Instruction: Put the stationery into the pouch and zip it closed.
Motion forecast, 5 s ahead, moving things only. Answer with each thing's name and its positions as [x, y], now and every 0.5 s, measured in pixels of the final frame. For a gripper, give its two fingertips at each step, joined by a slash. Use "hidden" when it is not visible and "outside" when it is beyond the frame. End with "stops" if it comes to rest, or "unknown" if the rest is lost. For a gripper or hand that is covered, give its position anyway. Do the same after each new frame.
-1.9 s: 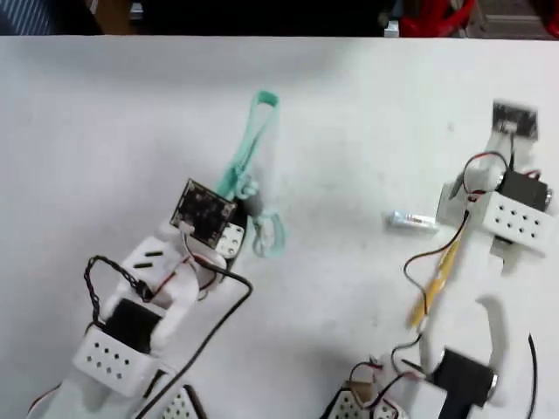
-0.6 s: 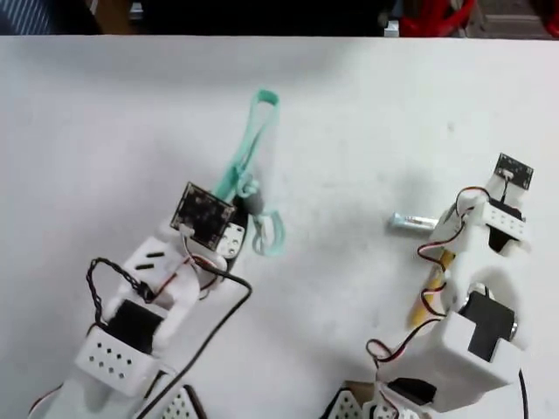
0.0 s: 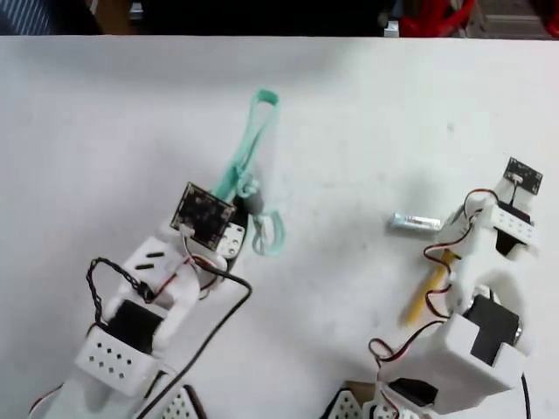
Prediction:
yellow pen: [437, 274] [431, 284] [440, 233] [451, 195] [446, 194] [430, 162] [384, 106] [326, 81] [268, 57] [260, 69] [266, 89]
right gripper: [452, 237]/[464, 244] [445, 246]/[458, 253] [455, 194]/[469, 202] [467, 159]/[486, 168] [461, 159]/[481, 167] [445, 128]/[465, 135] [393, 72]/[415, 76] [323, 40]/[345, 42] [253, 8]/[276, 7] [259, 24]/[299, 20] [286, 52]/[346, 45]

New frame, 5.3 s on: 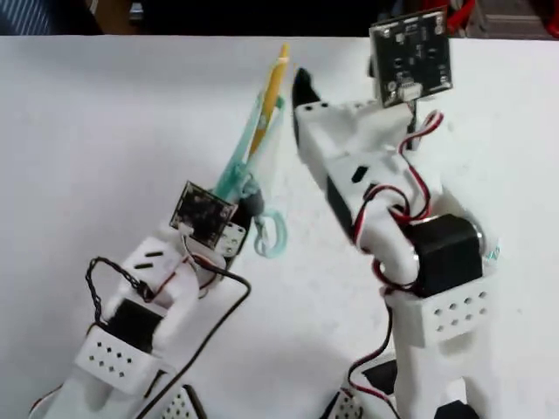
yellow pen: [269, 101] [268, 119] [261, 127] [262, 126] [264, 125] [262, 124] [261, 124] [263, 126] stops
right gripper: [301, 68]/[374, 59] [287, 73]/[345, 67] [265, 108]/[308, 95] [263, 101]/[294, 91] [267, 89]/[290, 84] [273, 94]/[294, 90] [280, 86]/[300, 81] [280, 84]/[301, 80] [276, 97]/[297, 92] [272, 110]/[293, 104] [267, 110]/[288, 104]

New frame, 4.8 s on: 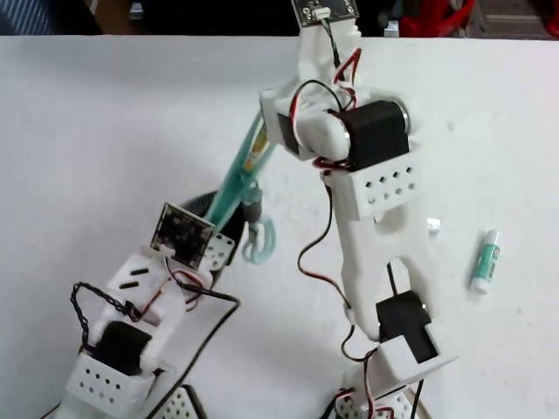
translucent pouch with teal zipper: [244, 167] [244, 167] [241, 166] [242, 166] [242, 166] [242, 166] [241, 166] [240, 166] [235, 169] [231, 171] [227, 171]
yellow pen: [265, 129] [264, 129] [257, 127] [259, 128] [260, 128] [260, 128] [258, 128] [255, 129] [248, 132] hidden hidden
right gripper: [268, 110]/[289, 104] [265, 110]/[286, 104] [257, 108]/[278, 101] [260, 107]/[281, 100] [257, 107]/[278, 100] [258, 101]/[279, 94] [259, 101]/[280, 94] [257, 101]/[278, 94] [247, 107]/[269, 99] [240, 143]/[260, 133] [305, 146]/[328, 140]

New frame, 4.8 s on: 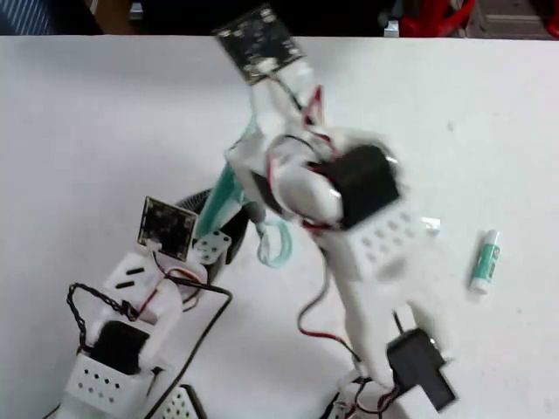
translucent pouch with teal zipper: [231, 172] [223, 169] [216, 166] [216, 166] [216, 166] [216, 167] [213, 168] stops
light blue and white eraser: [415, 223] [415, 223] [415, 223] [415, 223] [415, 223] [415, 223] hidden hidden hidden hidden [204, 70]
left gripper: [220, 189]/[245, 204] [211, 193]/[229, 200] [191, 191]/[218, 195] [191, 191]/[217, 195] [191, 192]/[217, 196] [191, 193]/[216, 197] [191, 195]/[215, 200] stops
right gripper: [238, 145]/[259, 135] [406, 149]/[430, 148] [417, 214]/[445, 208] [414, 220]/[437, 210] [412, 227]/[429, 211] [407, 228]/[420, 210] [392, 209]/[405, 192] [377, 189]/[391, 175] [334, 158]/[351, 147] [273, 118]/[294, 111] [212, 79]/[237, 75]

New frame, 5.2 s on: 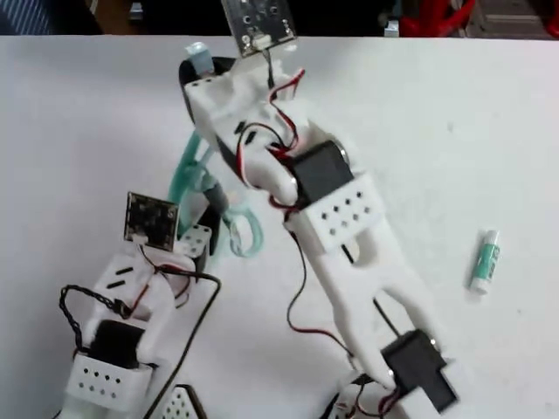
translucent pouch with teal zipper: [210, 170] [210, 171] [210, 172] [209, 171] [209, 170] [210, 171] [212, 172] [215, 173] [202, 174] [194, 175] [202, 175]
light blue and white eraser: [204, 70] [220, 77] [235, 84] [231, 81] [226, 86] [224, 92] hidden hidden hidden hidden hidden
left gripper: [192, 199]/[212, 203] [193, 199]/[213, 203] [193, 199]/[214, 203] [192, 199]/[213, 203] [192, 199]/[212, 203] [193, 200]/[213, 204] [196, 201]/[216, 206] [199, 202]/[219, 208] [177, 198]/[202, 199] [165, 200]/[194, 197] [173, 199]/[205, 197]
right gripper: [187, 63]/[214, 60] [200, 78]/[233, 72] [212, 93]/[252, 83] [217, 70]/[254, 56] [216, 39]/[247, 28] [244, 30]/[272, 24] [318, 51]/[346, 47] [393, 73]/[421, 70] [455, 159]/[482, 159] [473, 228]/[500, 235] [476, 252]/[499, 260]

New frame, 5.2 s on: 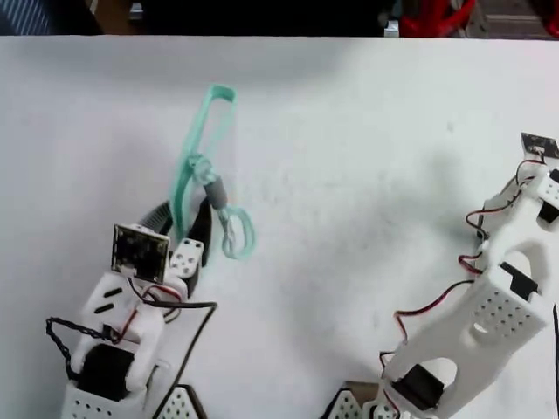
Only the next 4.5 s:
green and white glue stick: hidden [485, 223] [449, 202] [413, 181] [344, 137] [268, 87] [209, 52] [217, 79] hidden hidden
right gripper: [476, 254]/[497, 262] [478, 208]/[497, 215] [436, 188]/[461, 191] [394, 167]/[425, 166] [325, 124]/[357, 121] [248, 75]/[280, 70] [190, 42]/[221, 35] [203, 70]/[233, 66] [219, 96]/[262, 82] [241, 128]/[274, 114]

